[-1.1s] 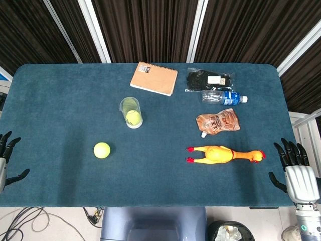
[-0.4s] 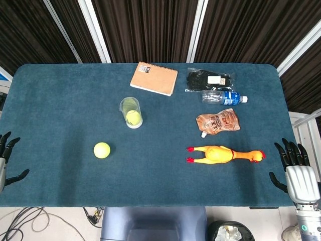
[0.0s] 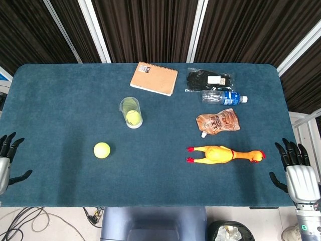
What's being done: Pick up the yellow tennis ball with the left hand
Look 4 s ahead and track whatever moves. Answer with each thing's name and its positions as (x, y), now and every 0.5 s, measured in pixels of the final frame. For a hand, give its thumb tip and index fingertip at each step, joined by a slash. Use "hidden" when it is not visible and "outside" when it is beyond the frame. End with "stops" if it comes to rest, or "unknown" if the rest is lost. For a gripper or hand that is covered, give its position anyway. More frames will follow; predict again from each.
yellow tennis ball: (102, 150) (102, 150) (102, 150) (102, 150) (103, 150) (105, 134) (114, 113) (124, 104) (130, 108)
left robot hand: (32, 171)/(24, 139) (58, 167)/(60, 135) (87, 158)/(97, 131) (99, 160)/(109, 138) (101, 158)/(110, 141) (103, 143)/(111, 126) (113, 122)/(120, 103) (123, 114)/(130, 93) (128, 112)/(135, 87)

